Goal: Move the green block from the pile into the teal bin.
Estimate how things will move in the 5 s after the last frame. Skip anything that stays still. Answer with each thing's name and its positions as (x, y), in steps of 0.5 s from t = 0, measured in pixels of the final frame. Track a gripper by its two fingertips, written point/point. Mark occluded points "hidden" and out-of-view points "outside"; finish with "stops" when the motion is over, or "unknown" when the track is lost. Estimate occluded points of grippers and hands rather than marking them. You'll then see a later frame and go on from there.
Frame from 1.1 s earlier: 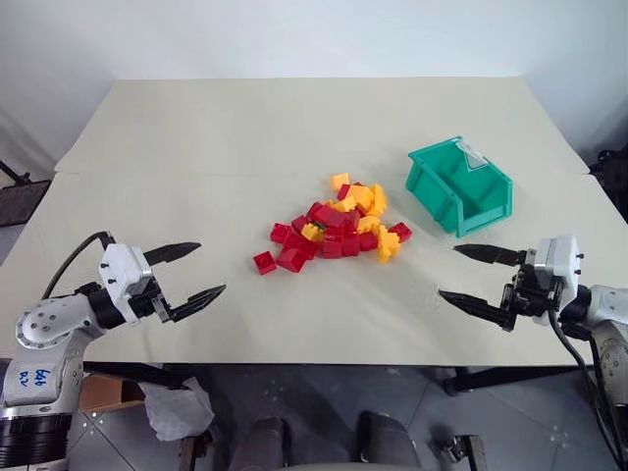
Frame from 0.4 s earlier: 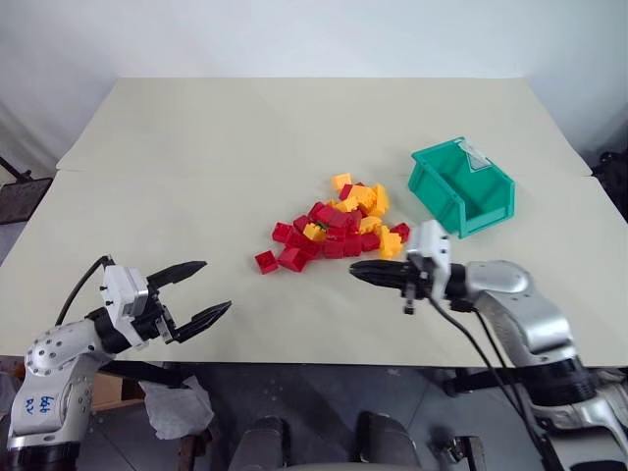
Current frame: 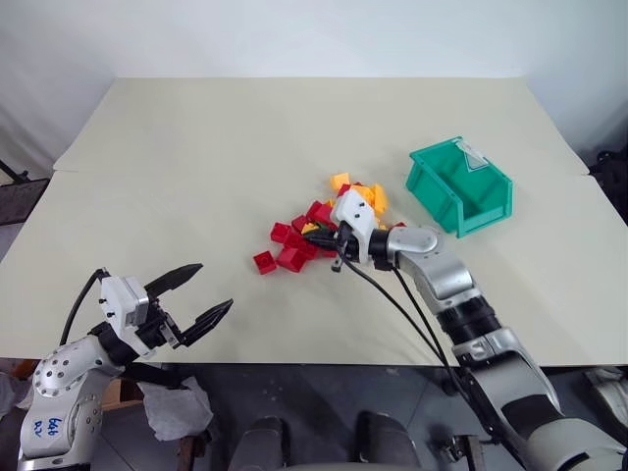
green block: (321, 226) (318, 221) (318, 223) (322, 223) (317, 223) (321, 222) (317, 217) (319, 220) (348, 200) (421, 158) (477, 164)
small red block: (264, 262) (258, 264) (243, 273) (247, 272) (242, 273) (245, 272) (240, 274) (240, 274) (243, 273) (247, 271) (241, 273)
red square block: (290, 259) (285, 260) (273, 286) (275, 285) (272, 286) (275, 285) (270, 287) (270, 287) (273, 286) (277, 285) (271, 286)
long red block: (300, 245) (294, 246) (281, 266) (284, 266) (280, 267) (283, 266) (278, 267) (278, 267) (281, 267) (285, 266) (278, 267)
small yellow block: (311, 232) (303, 232) (297, 244) (301, 244) (296, 244) (299, 243) (294, 244) (294, 244) (298, 244) (302, 244) (295, 244)
left gripper: (203, 265)/(234, 299) (214, 256)/(243, 291) (214, 256)/(244, 290) (205, 251)/(236, 286) (210, 251)/(238, 287) (219, 253)/(247, 288) (221, 257)/(250, 291) (223, 254)/(253, 289) (228, 247)/(257, 284) (244, 237)/(272, 275) (270, 227)/(293, 267)
right gripper: (303, 235)/(304, 238) (315, 197)/(317, 201) (325, 252)/(326, 256) (413, 234)/(407, 250) (380, 204)/(371, 246) (316, 204)/(303, 235) (318, 201)/(302, 230) (319, 203)/(305, 227) (351, 182)/(337, 201) (429, 138)/(408, 157) (492, 146)/(465, 159)

